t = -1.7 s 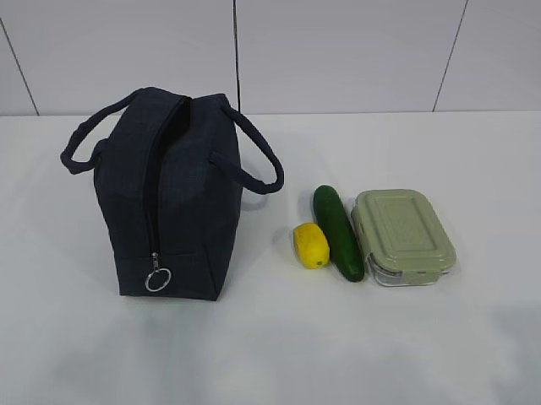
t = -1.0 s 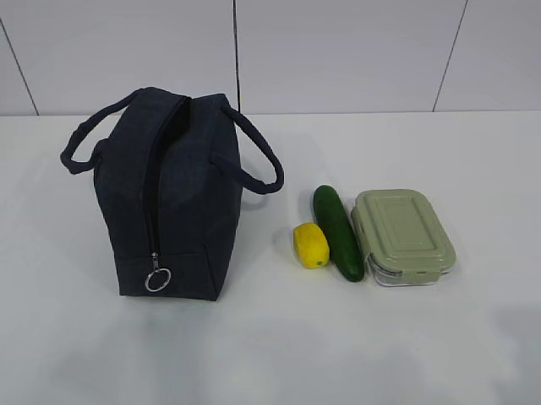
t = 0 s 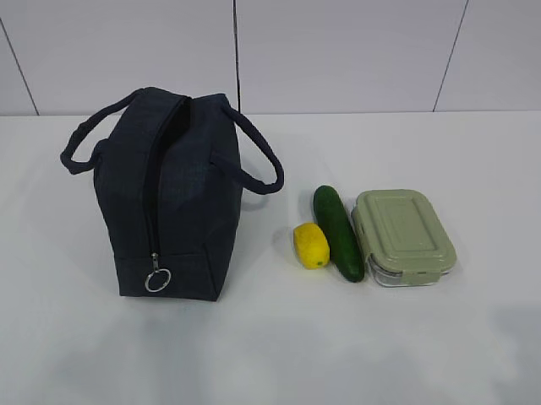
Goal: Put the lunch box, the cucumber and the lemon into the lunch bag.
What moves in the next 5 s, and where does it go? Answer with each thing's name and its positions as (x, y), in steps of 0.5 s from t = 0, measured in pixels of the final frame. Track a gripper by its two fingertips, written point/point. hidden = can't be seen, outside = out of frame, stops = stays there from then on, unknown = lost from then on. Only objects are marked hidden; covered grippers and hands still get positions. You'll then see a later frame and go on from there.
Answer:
robot's right gripper: outside outside (501, 306)/(525, 301) (399, 209)/(416, 217) (482, 160)/(496, 177) (470, 203)/(483, 215) (449, 197)/(465, 212) (419, 215)/(435, 229) (408, 231)/(424, 246) (406, 231)/(421, 247) (405, 231)/(417, 244)

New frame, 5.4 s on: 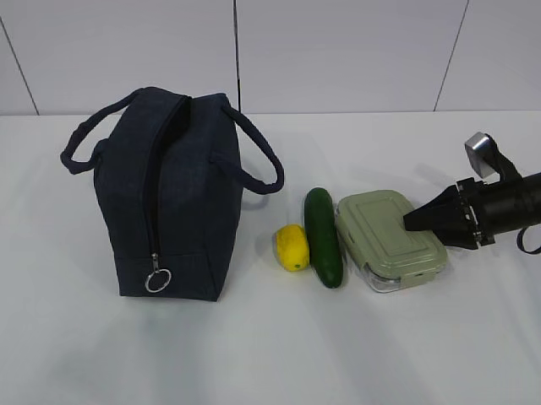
navy lunch bag: (169, 193) (169, 193) (169, 193) (169, 193) (168, 193) (152, 184) (111, 158) (119, 162) stops
green-lidded lunch box: (391, 240) (391, 240) (391, 240) (391, 240) (391, 240) (391, 240) (391, 240) (391, 240) (390, 237) (392, 217) (384, 181)
robot's left gripper: outside outside outside (45, 129)/(71, 127) (111, 160)/(134, 159) (98, 168)/(100, 168) (48, 113)/(50, 114) (77, 125)/(79, 126) (75, 125)/(77, 126) stops
robot's right gripper: (406, 230)/(415, 242) (406, 230)/(415, 242) (406, 230)/(415, 242) (406, 230)/(415, 242) (406, 230)/(415, 242) (406, 230)/(415, 242) (406, 230)/(415, 242) (406, 230)/(415, 242) (405, 226)/(413, 239) (407, 208)/(416, 222) (407, 171)/(416, 187)

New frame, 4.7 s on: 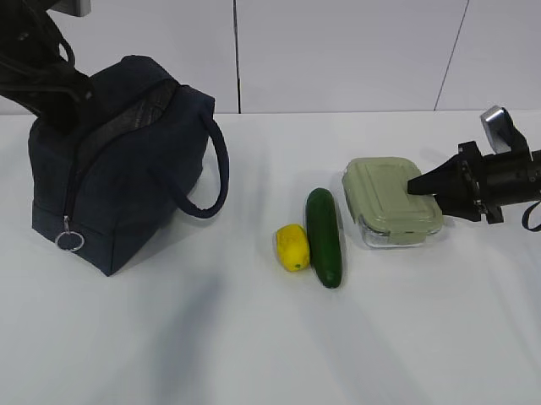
navy lunch bag: (119, 164) (119, 164) (119, 164) (124, 171) (121, 177) (113, 183) (133, 188) (156, 192) (161, 196) (166, 201) (166, 204)
green-lidded lunch box: (392, 202) (377, 164) (312, 139) (258, 127) (233, 143) (223, 174) (208, 175) (193, 172) (189, 187) (187, 202) (183, 209)
robot's left gripper: (73, 127)/(75, 127) (72, 127)/(74, 128) (72, 127)/(74, 128) (82, 135)/(84, 135) (112, 141)/(114, 142) (113, 143)/(115, 144) (132, 151)/(134, 152) (150, 153)/(152, 153) (171, 147)/(173, 147) (195, 166)/(196, 166) (203, 168)/(204, 168)
robot's right gripper: (407, 191)/(416, 206) (395, 154)/(404, 170) (329, 127)/(339, 143) (266, 109)/(276, 127) (257, 113)/(267, 131) (242, 159)/(252, 175) (218, 153)/(229, 170) (206, 154)/(219, 168) (203, 165)/(218, 177) (199, 187)/(214, 198) (196, 194)/(212, 204)

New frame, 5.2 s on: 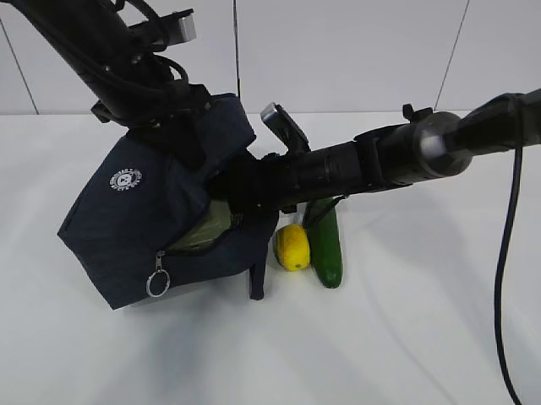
navy lunch bag: (167, 204) (169, 205) (170, 205) (170, 206) (168, 207) (167, 207) (166, 208) (169, 208) (177, 203) stops
green cucumber: (323, 237) (323, 237) (323, 237) (323, 237) (324, 232) (327, 213) (320, 186) (282, 166) (255, 181) (231, 187) hidden
robot's left gripper: (203, 168)/(205, 168) (203, 168)/(205, 168) (203, 168)/(205, 168) (201, 171)/(203, 171) (196, 174)/(197, 174) (195, 174)/(197, 174) (193, 178)/(194, 178) (198, 177)/(200, 177) (211, 165)/(212, 165) stops
robot's right gripper: (195, 196)/(213, 206) (219, 183)/(237, 200) (291, 135)/(307, 155) (318, 179)/(348, 185) (301, 218)/(331, 221) (306, 225)/(324, 227) (308, 175)/(324, 177) (267, 150)/(280, 157) (232, 165)/(245, 172) (208, 166)/(217, 176) (193, 155)/(207, 173)

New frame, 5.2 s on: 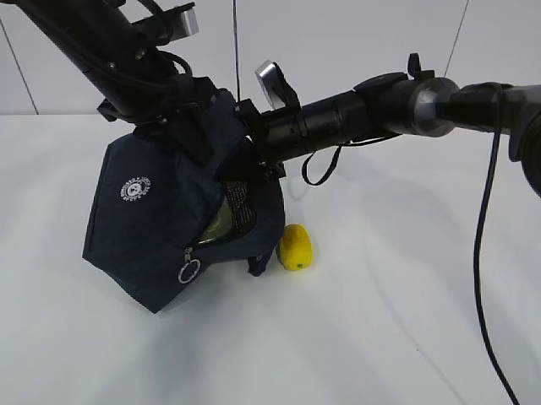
navy lunch bag: (181, 202) (178, 202) (175, 202) (171, 202) stops
green-lidded lunch box: (187, 208) (185, 208) (182, 208) (179, 209) stops
yellow lemon: (295, 247) (295, 247) (295, 247) (295, 247) (295, 247) (295, 247) (295, 247) (296, 247) (298, 247) (287, 230) (259, 217)
robot's left gripper: (211, 163)/(213, 163) (211, 163)/(213, 163) (204, 165)/(206, 165) (188, 167)/(190, 167) stops
robot's right gripper: (188, 153)/(207, 176) (213, 152)/(233, 174) (271, 148)/(296, 159) (267, 195)/(299, 191) (286, 256)/(319, 251) (276, 248)/(310, 245) (273, 246)/(307, 243) (275, 252)/(305, 249) (282, 250)/(300, 249) (293, 196)/(311, 196) (246, 154)/(261, 162)

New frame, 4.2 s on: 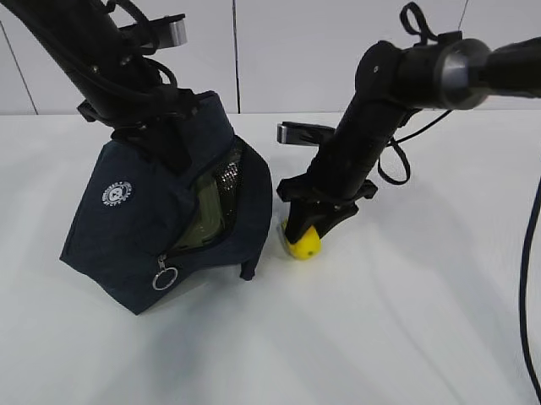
navy lunch bag: (167, 202) (167, 202) (167, 202) (167, 202) (167, 202) (167, 202) (167, 202) (166, 203) (170, 200) (243, 185) (275, 166)
yellow lemon: (302, 237) (274, 224) (246, 210) (218, 197) (218, 196) (219, 195) (220, 194) (219, 194) (213, 186) hidden (274, 150)
robot's left gripper: (185, 170)/(187, 170) (186, 170)/(187, 170) (187, 170)/(189, 170) (187, 170)/(189, 170) (187, 170)/(189, 170) (187, 171)/(188, 171) (187, 171)/(188, 171) (187, 171)/(188, 171) (186, 171)/(188, 172) (231, 157)/(233, 156) (259, 139)/(261, 138)
robot's right gripper: (289, 244)/(307, 242) (276, 166)/(294, 169) (234, 170)/(249, 178) (207, 173)/(229, 187) (229, 163)/(251, 179) (258, 177)/(281, 190) (254, 181)/(275, 195) (247, 198)/(264, 211) (250, 193)/(250, 193) (279, 132)/(280, 132) (311, 106)/(312, 107)

